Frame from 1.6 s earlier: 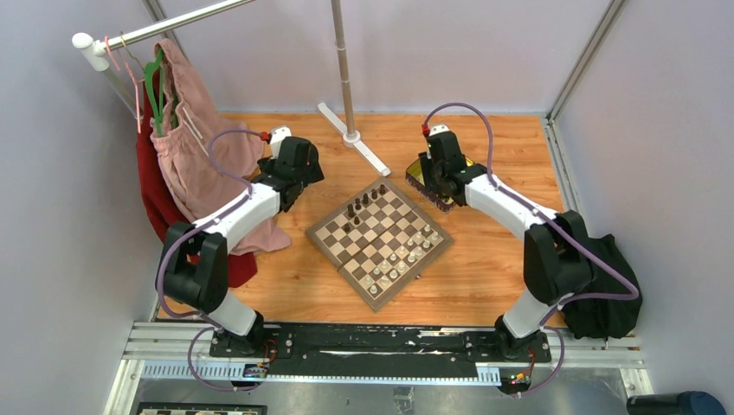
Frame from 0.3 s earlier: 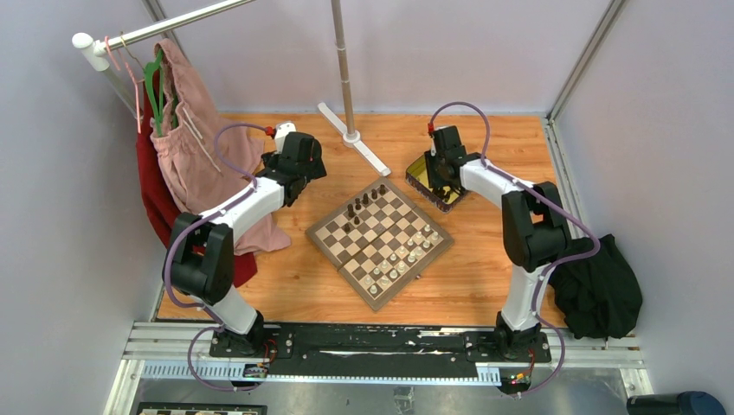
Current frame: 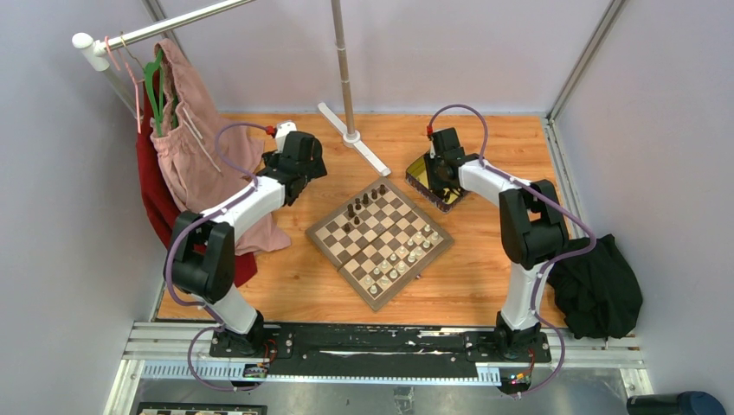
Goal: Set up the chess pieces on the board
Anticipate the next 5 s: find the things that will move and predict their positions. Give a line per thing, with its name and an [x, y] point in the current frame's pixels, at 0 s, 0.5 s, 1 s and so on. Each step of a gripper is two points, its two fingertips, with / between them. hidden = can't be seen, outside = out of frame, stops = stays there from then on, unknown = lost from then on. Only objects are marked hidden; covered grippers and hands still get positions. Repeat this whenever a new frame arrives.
robot's left gripper: [286, 176]/[315, 166] [286, 176]/[316, 166] [286, 175]/[316, 166] [286, 173]/[316, 164] [282, 177]/[312, 166] [265, 187]/[296, 173] [254, 198]/[284, 182] [243, 202]/[274, 183] stops
robot's right gripper: [432, 185]/[439, 184] [434, 185]/[437, 184] [437, 184]/[438, 184] [436, 172]/[437, 172] [433, 170]/[433, 170] [396, 175]/[397, 175] [361, 183]/[362, 183] [334, 199]/[335, 199] [329, 212]/[329, 211] [326, 216]/[327, 216] [326, 218]/[327, 218]

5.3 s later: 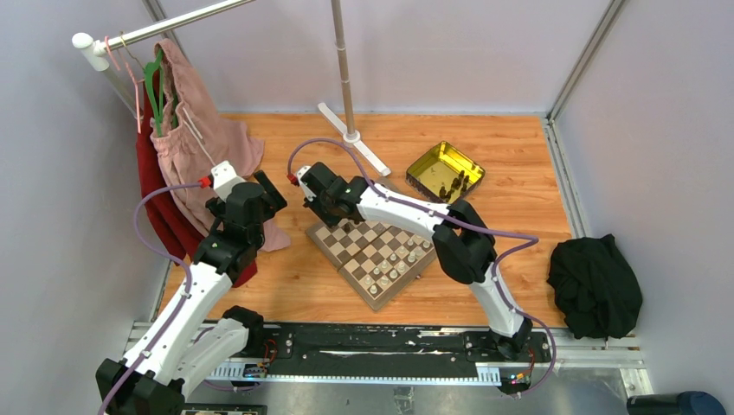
robot's left gripper: [242, 207]/[273, 189] [243, 207]/[274, 190] [246, 205]/[277, 189] [246, 205]/[277, 188] [242, 198]/[274, 180] [246, 185]/[277, 168] [261, 176]/[292, 160] [272, 172]/[302, 159] [275, 165]/[306, 153] stops
robot's right gripper: [327, 220]/[327, 219] [327, 222]/[327, 221] [325, 223]/[329, 219] [325, 223]/[329, 218] [322, 215]/[328, 208] [339, 178]/[347, 172] [404, 150]/[413, 146] [432, 150]/[437, 149] [439, 174]/[444, 173] [439, 181]/[445, 180] [438, 186]/[447, 186]

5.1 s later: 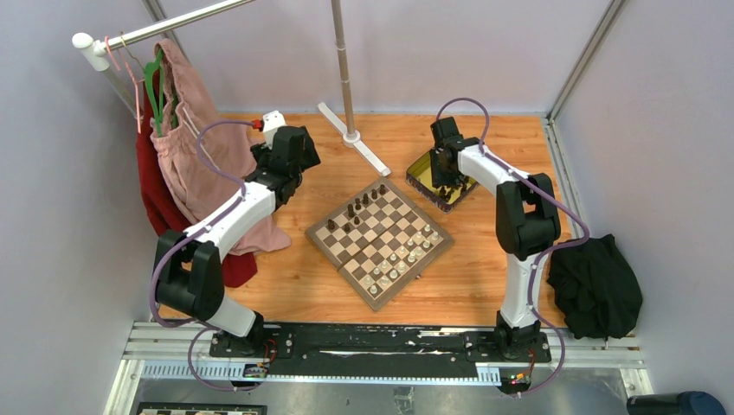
dark chess pawn: [454, 186] hidden hidden hidden hidden hidden hidden hidden hidden [365, 212] [366, 213]
robot's left gripper: [277, 163]/[307, 151] [278, 163]/[308, 151] [278, 163]/[308, 151] [279, 164]/[309, 151] [278, 163]/[308, 151] [274, 172]/[305, 158] [275, 183]/[306, 170] [271, 194]/[302, 180] stops
robot's right gripper: [439, 186]/[447, 186] [441, 189]/[446, 189] [442, 189]/[444, 189] [442, 186]/[444, 186] [440, 174]/[442, 174] [437, 163]/[440, 163] [407, 180]/[409, 179] [379, 200]/[381, 199] [365, 209]/[367, 208] stops

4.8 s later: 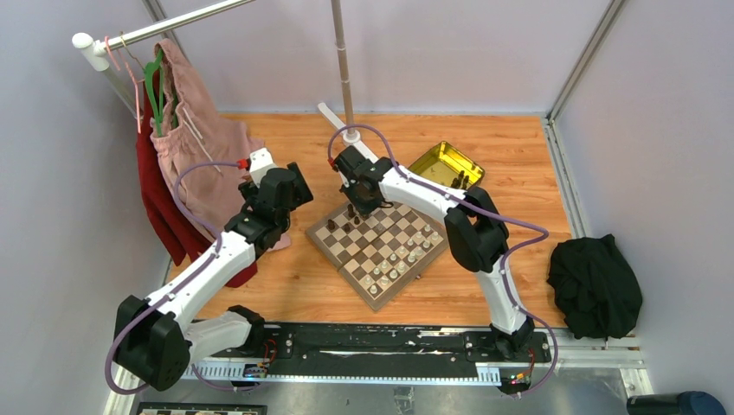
robot's left gripper: [269, 197]/[301, 184] [271, 197]/[302, 184] [274, 197]/[305, 184] [273, 193]/[304, 180] [280, 178]/[312, 167] [285, 175]/[317, 165] [287, 172]/[320, 164] stops
robot's right gripper: [365, 214]/[367, 213] [364, 213]/[366, 212] [362, 215]/[368, 210] [362, 204]/[369, 199] [406, 179]/[413, 176] [435, 180]/[443, 178] [441, 185]/[449, 184] [441, 189]/[449, 189] stops

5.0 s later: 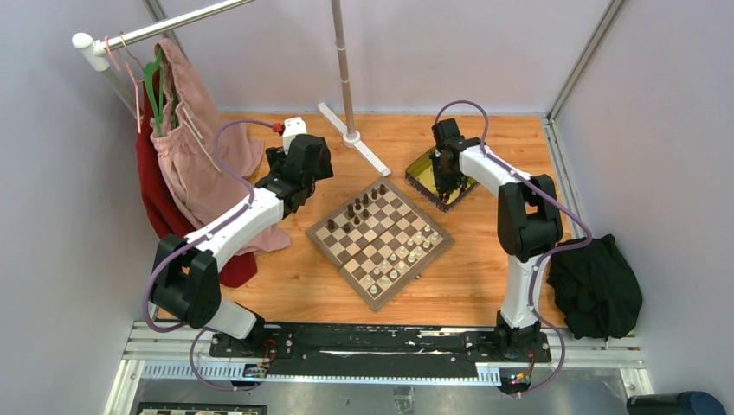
robot's left gripper: [288, 169]/[321, 162] [288, 169]/[321, 162] [288, 170]/[320, 162] [288, 170]/[320, 162] [288, 170]/[320, 164] [287, 171]/[320, 165] [287, 171]/[320, 164] [278, 177]/[311, 168] [264, 183]/[297, 169] [242, 183]/[275, 165] [231, 171]/[266, 152]
robot's right gripper: [442, 191]/[444, 191] [441, 188]/[444, 188] [441, 185]/[444, 185] [442, 185]/[444, 184] [441, 184]/[443, 184] [445, 181]/[447, 180] [446, 179]/[448, 179] [432, 170]/[435, 169] [401, 176]/[404, 175] [369, 185]/[371, 184] [344, 202]/[346, 201]

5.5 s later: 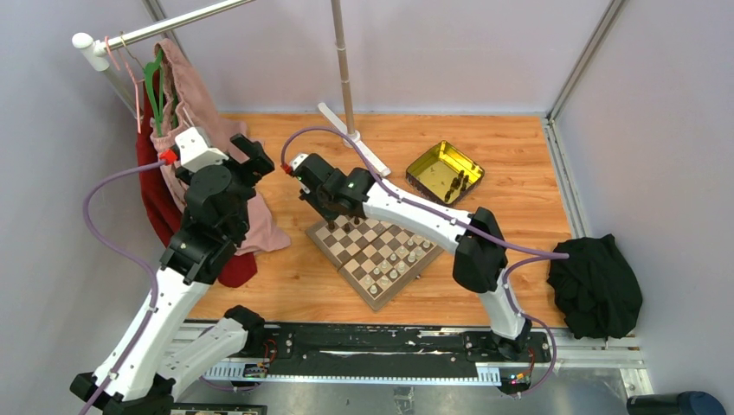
robot's left gripper: [222, 161]/[257, 141] [210, 152]/[246, 130] [209, 142]/[246, 123] [211, 139]/[249, 121] [212, 139]/[250, 121] [212, 139]/[250, 121] [212, 139]/[250, 121] [212, 138]/[250, 121] [214, 138]/[252, 121] [213, 137]/[252, 120] [206, 131]/[245, 113]
robot's right gripper: [327, 211]/[329, 209] [320, 220]/[321, 218] [318, 225]/[319, 223] [317, 229]/[319, 227] [317, 231]/[319, 228] [319, 231]/[321, 228] [320, 230]/[321, 228] [319, 231]/[322, 227] [319, 232]/[324, 226] [314, 226]/[319, 219] [312, 222]/[317, 216]

